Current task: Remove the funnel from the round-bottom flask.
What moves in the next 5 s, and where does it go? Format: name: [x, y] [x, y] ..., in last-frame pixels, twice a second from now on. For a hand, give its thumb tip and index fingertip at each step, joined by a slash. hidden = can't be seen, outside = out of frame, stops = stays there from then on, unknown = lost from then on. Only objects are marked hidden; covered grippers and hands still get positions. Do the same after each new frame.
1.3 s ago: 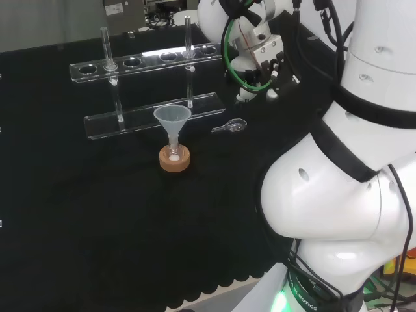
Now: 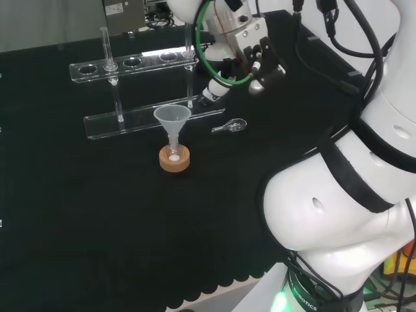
translucent plastic funnel: [173, 121] [173, 121] [173, 121] [173, 121] [173, 121] [173, 121] [173, 121] [173, 121] [172, 118] [171, 107] [168, 95]
five-fingered robot hand: [197, 73]/[202, 102] [180, 77]/[186, 109] [169, 82]/[176, 113] [161, 88]/[171, 117] [158, 94]/[168, 122] [158, 100]/[170, 126] [156, 106]/[172, 131] [157, 108]/[174, 133] [161, 107]/[175, 131] [159, 94]/[174, 120] [156, 80]/[172, 108]

